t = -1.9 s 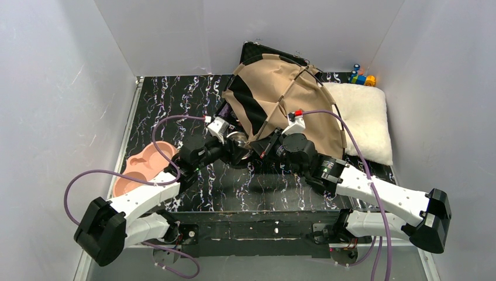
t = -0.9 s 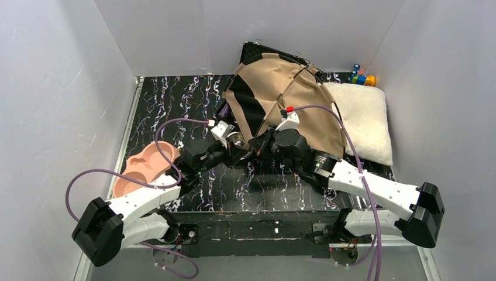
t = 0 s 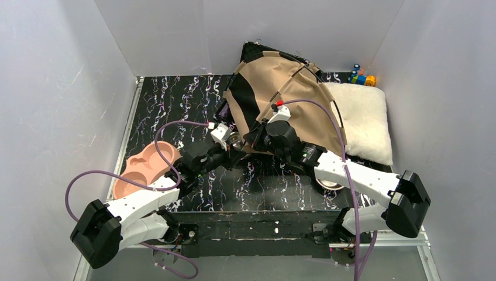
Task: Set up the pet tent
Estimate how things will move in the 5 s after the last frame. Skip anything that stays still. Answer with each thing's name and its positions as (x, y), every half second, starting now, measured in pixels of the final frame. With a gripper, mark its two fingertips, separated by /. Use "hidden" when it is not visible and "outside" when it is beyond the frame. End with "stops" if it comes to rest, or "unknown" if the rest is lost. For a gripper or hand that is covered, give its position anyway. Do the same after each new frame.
robot's left gripper: (246, 153)/(246, 153) (245, 154)/(245, 154) (245, 154)/(245, 154) (246, 154)/(246, 154) (245, 156)/(245, 156) (237, 152)/(251, 161) (221, 141)/(239, 152) (232, 136)/(250, 148) (241, 133)/(255, 144) (231, 131)/(249, 140) (206, 111)/(228, 121)
robot's right gripper: (247, 135)/(247, 135) (247, 135)/(247, 135) (248, 138)/(248, 138) (248, 139)/(248, 139) (246, 143)/(246, 143) (245, 149)/(246, 149) (239, 161)/(255, 157) (249, 148)/(267, 141) (302, 107)/(326, 106) (307, 122)/(326, 123) (282, 116)/(303, 114)

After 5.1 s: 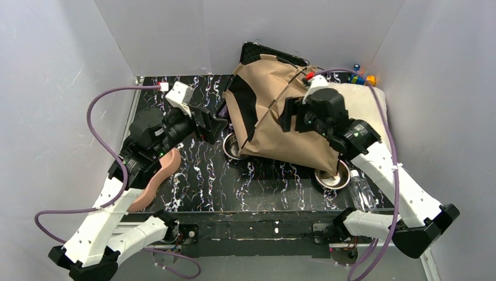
tan fabric pet tent: (284, 112) (284, 112) (274, 107) (247, 120) (238, 123) (235, 124) (230, 125) (226, 126) (225, 127) (226, 127) (229, 127)
steel bowl: (332, 175) (332, 175) (312, 169) (309, 169) stops
robot's left gripper: (205, 110)/(227, 120) (208, 129)/(229, 137) (200, 124)/(222, 131) (189, 108)/(213, 115) (209, 117)/(231, 120) (229, 122)/(231, 122) (218, 120)/(218, 120) (215, 123)/(216, 123) (216, 123)/(216, 123) (206, 120)/(206, 120) (204, 121)/(204, 121)
robot's right gripper: (279, 118)/(300, 116) (321, 111)/(342, 113) (306, 117)/(309, 117) (257, 124)/(266, 123) (255, 116)/(277, 113) (280, 123)/(303, 121) (270, 112)/(291, 115) (267, 106)/(282, 111) (266, 109)/(270, 110) (282, 115)/(282, 115) (292, 123)/(292, 123)

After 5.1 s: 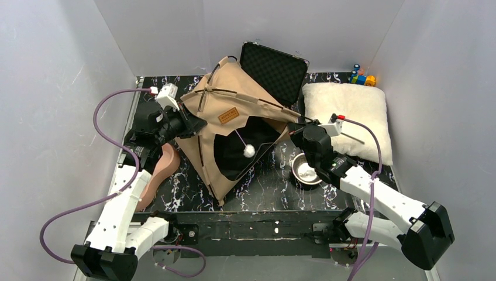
tan fabric pet tent: (230, 127) (225, 126) (220, 129) (215, 130) (212, 130) (213, 130) (214, 130) (214, 130) (215, 130) (213, 131) (205, 129)
pink double pet bowl: (148, 177) (148, 175) (147, 175) (146, 175) (146, 175) (146, 175) (146, 175) (146, 175) (146, 175) (142, 174) (131, 170)
robot's left gripper: (204, 121)/(204, 121) (195, 116)/(195, 116) (193, 111)/(193, 111) (192, 112)/(192, 112) (188, 110)/(188, 110) (189, 110)/(189, 110) (189, 110)/(189, 110) (187, 110)/(187, 110) (186, 107)/(187, 107) (157, 99)/(181, 99) (187, 134)/(202, 129)
robot's right gripper: (292, 123)/(292, 123) (292, 126)/(308, 128) (286, 149)/(302, 142) (258, 131)/(269, 123) (253, 133)/(264, 126) (263, 126)/(277, 117) (257, 137)/(266, 131) (268, 147)/(271, 145) (266, 151)/(268, 150) (251, 157)/(254, 156) (224, 165)/(240, 158)

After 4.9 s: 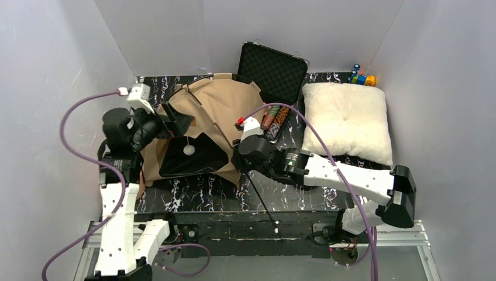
pink double pet bowl: (133, 171) (125, 169) stops
robot's left gripper: (173, 117)/(192, 117) (190, 131)/(203, 127) (194, 133)/(204, 129) (193, 130)/(206, 137) (200, 127)/(207, 128) (212, 126)/(217, 128) (222, 126)/(225, 129) (231, 135)/(233, 140) (237, 146)/(239, 149) (237, 143)/(237, 143) (237, 139)/(237, 139)
robot's right gripper: (232, 159)/(238, 157) (234, 171)/(249, 163) (251, 204)/(257, 200) (238, 193)/(238, 193) (235, 194)/(235, 194) (235, 195)/(235, 195) (235, 193)/(236, 193) (243, 184)/(243, 184) (243, 170)/(243, 170) (243, 183)/(252, 177) (251, 201)/(258, 197)

